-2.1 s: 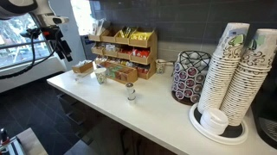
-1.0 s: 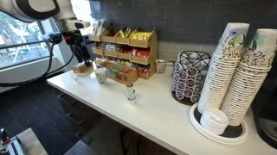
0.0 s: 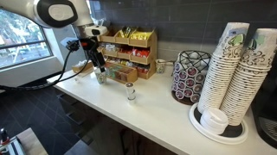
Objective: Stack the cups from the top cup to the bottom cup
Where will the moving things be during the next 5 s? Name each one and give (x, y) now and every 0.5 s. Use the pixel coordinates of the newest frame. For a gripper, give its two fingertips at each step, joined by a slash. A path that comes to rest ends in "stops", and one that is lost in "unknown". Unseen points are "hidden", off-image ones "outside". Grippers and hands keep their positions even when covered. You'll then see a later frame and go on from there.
coffee pod with brown lid: (130, 87) (130, 87) (130, 87) (130, 87) (130, 87) (127, 85) (124, 82) (120, 84) (116, 91) (113, 94) (113, 95)
gripper: (104, 72)/(97, 67) (118, 79)/(111, 73) (128, 84)/(120, 78) (133, 87)/(125, 80) (135, 90)/(128, 83) (134, 91)/(130, 86) (133, 86)/(128, 81) (121, 81)/(115, 78) (117, 90)/(111, 87) (116, 94)/(110, 91) (121, 88)/(112, 83)

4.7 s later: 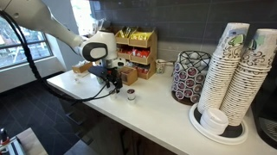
coffee pod with purple lid: (131, 94) (131, 94) (131, 94) (131, 94) (132, 93) (132, 93) (124, 90) (115, 86) (112, 86) stops
gripper: (118, 93)/(109, 88) (126, 84)/(117, 78) (131, 88)/(125, 80) (132, 95)/(128, 87) (133, 97)/(130, 90) (134, 95)/(132, 90) (131, 89)/(127, 84) (118, 86)/(113, 83) (111, 88)/(105, 85) (113, 87)/(106, 85) (115, 89)/(108, 87)

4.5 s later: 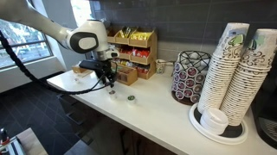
coffee pod with green lid: (132, 100) (132, 100) (132, 100) (132, 100) (132, 100) (132, 100) (132, 100) (132, 100) (132, 100) (131, 98) (130, 92)
gripper: (113, 87)/(106, 85) (115, 89)/(108, 87) (115, 89)/(108, 87) (115, 89)/(108, 87) (116, 88)/(110, 87) (118, 89)/(107, 86) (123, 86)/(113, 82) (132, 92)/(125, 86) (132, 101)/(127, 94) (131, 102)/(129, 98) (131, 92)/(128, 88)

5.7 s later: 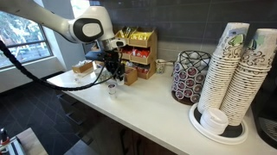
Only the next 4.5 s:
coffee pod with green lid: (120, 81) (114, 82) (110, 82) stops
gripper: (122, 80)/(116, 79) (116, 81)/(109, 80) (113, 82)/(106, 81) (113, 82)/(106, 81) (113, 82)/(106, 82) (113, 82)/(106, 82) (113, 82)/(106, 82) (115, 81)/(104, 80) (117, 78)/(105, 76) (118, 68)/(106, 64)

